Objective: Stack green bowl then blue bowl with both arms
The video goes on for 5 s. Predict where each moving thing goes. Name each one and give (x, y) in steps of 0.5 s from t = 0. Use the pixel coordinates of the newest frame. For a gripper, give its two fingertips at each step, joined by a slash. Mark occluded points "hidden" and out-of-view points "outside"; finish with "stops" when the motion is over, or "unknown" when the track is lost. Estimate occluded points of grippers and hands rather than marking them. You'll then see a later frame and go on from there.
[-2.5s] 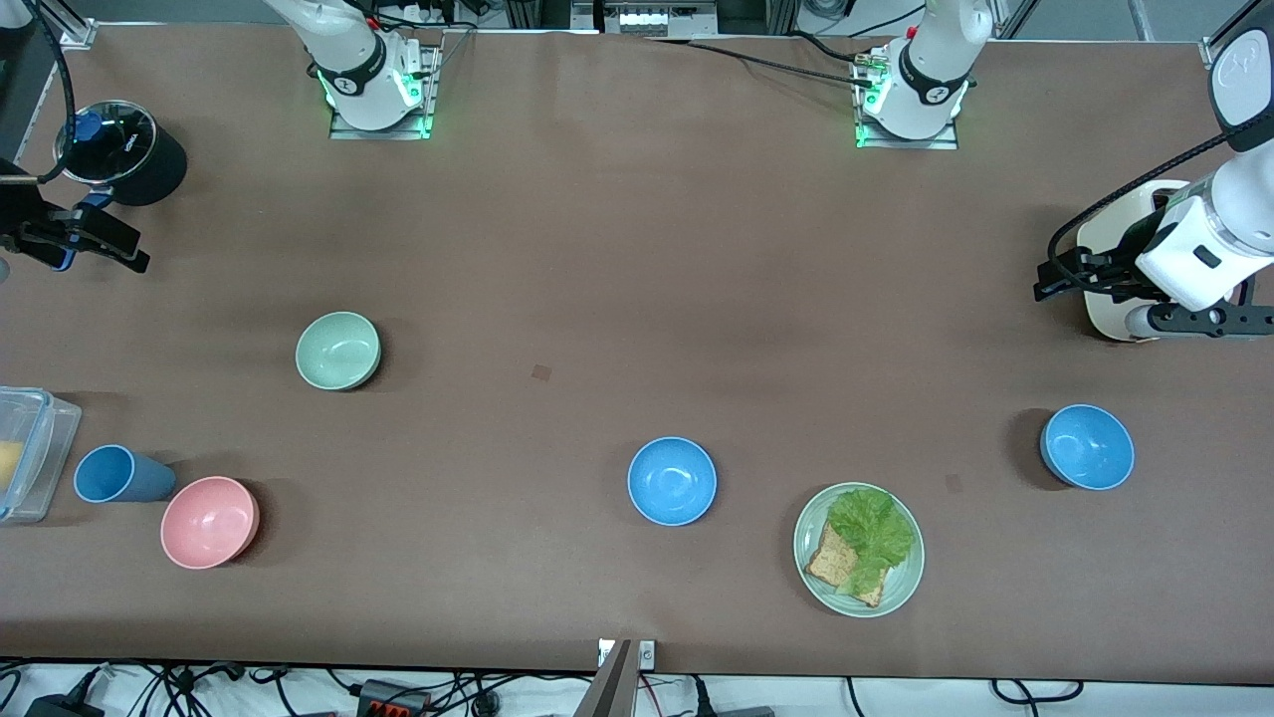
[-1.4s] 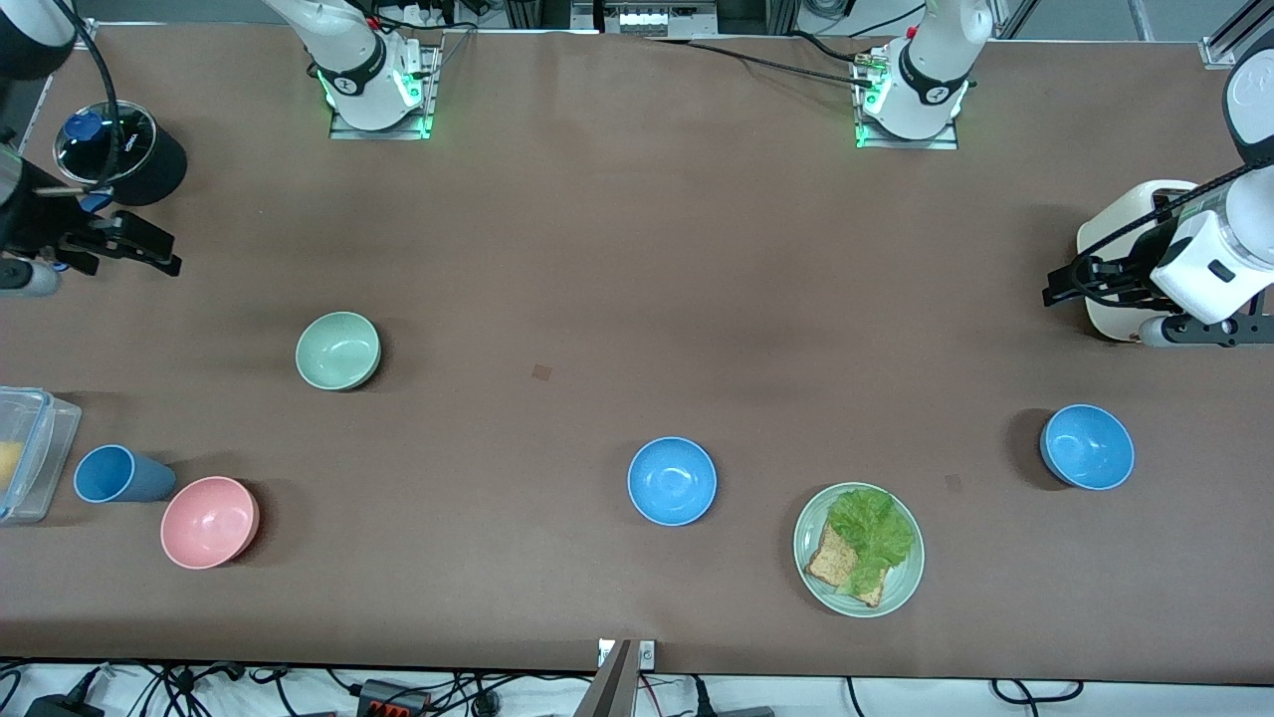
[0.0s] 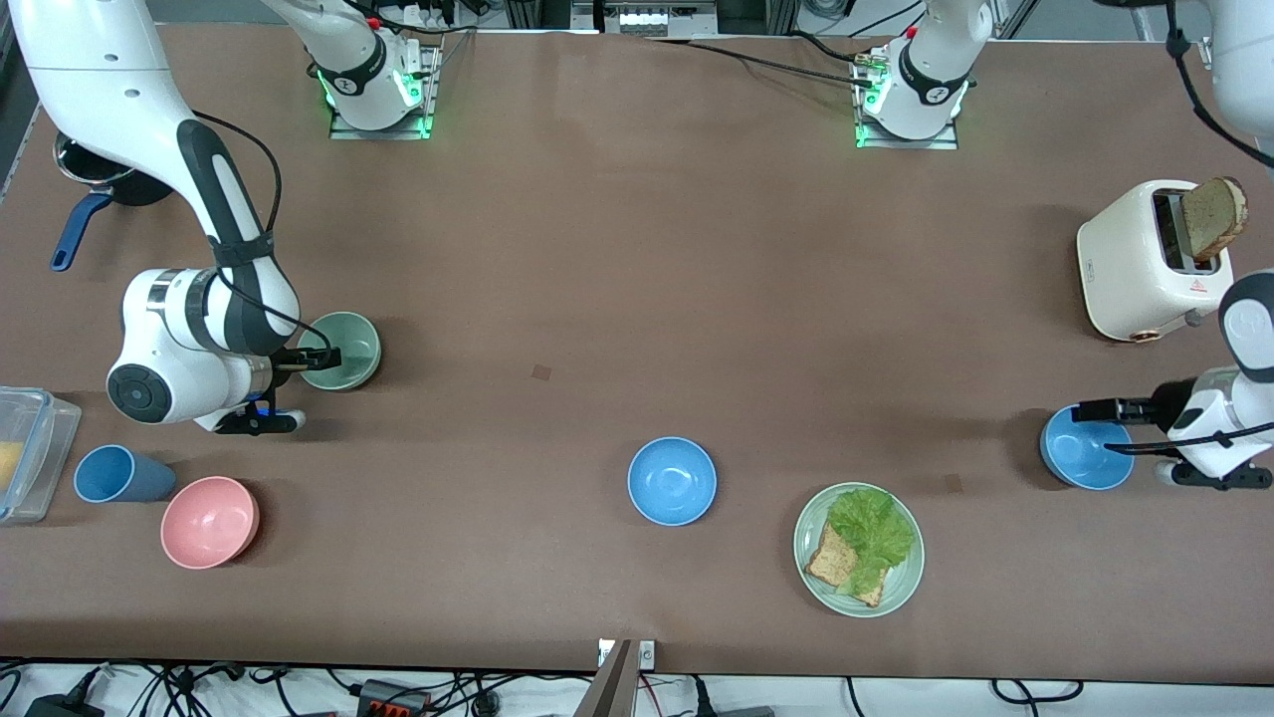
green bowl: (338, 351) (372, 349) (419, 344) (547, 318) (631, 311) (641, 312) stops
blue bowl: (1087, 446) (1087, 446) (1087, 446) (1084, 446) (1066, 441) (1048, 433) (1013, 417) (904, 385) (746, 352) (664, 323) (648, 312)
robot's left gripper: (1075, 417)/(1131, 420) (1110, 436)/(1171, 452) (1101, 430)/(1155, 449) (1096, 438)/(1131, 451) (1096, 447)/(1106, 451) (1082, 456)/(1085, 458) (1064, 439)/(1067, 441) (943, 393)/(946, 394) (765, 340)/(768, 339) (698, 304)/(700, 303) (679, 295)/(682, 294)
robot's right gripper: (282, 354)/(332, 353) (300, 348)/(314, 348) (374, 353)/(377, 352) (507, 323)/(509, 322) (594, 310)/(597, 310) (603, 308)/(607, 308) (553, 333)/(597, 336) (385, 374)/(447, 387) (191, 363)/(260, 373) (36, 335)/(114, 342) (32, 316)/(113, 323)

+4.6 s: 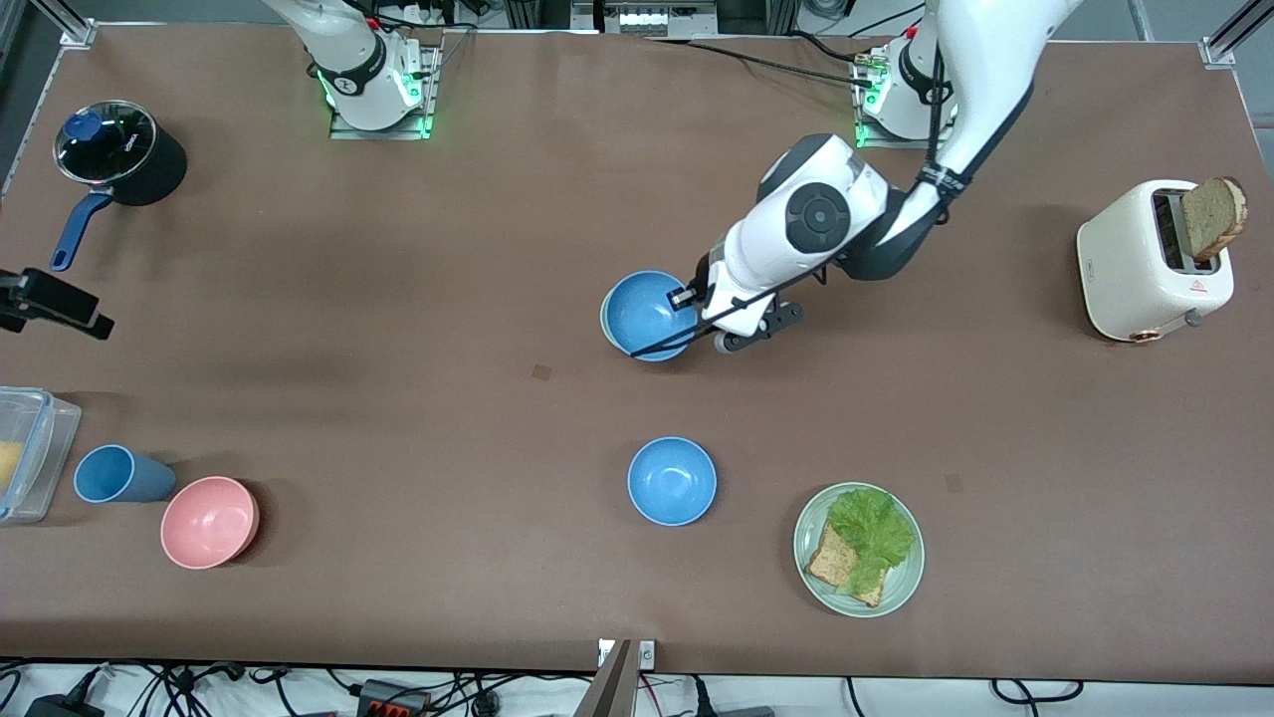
robot's left gripper: (683, 299)/(686, 298) (680, 296)/(682, 295) (671, 298)/(673, 297) (673, 305)/(683, 301) (703, 324)/(718, 315) (780, 351)/(799, 345) (874, 379)/(895, 381) (947, 382)/(973, 387) (1007, 360)/(1060, 369) (1042, 337)/(1117, 347) (1040, 320)/(1114, 329)
robot's right gripper: (27, 323)/(107, 330) (35, 319)/(117, 326) (41, 307)/(122, 314) (74, 292)/(150, 298) (73, 284)/(150, 287) stops

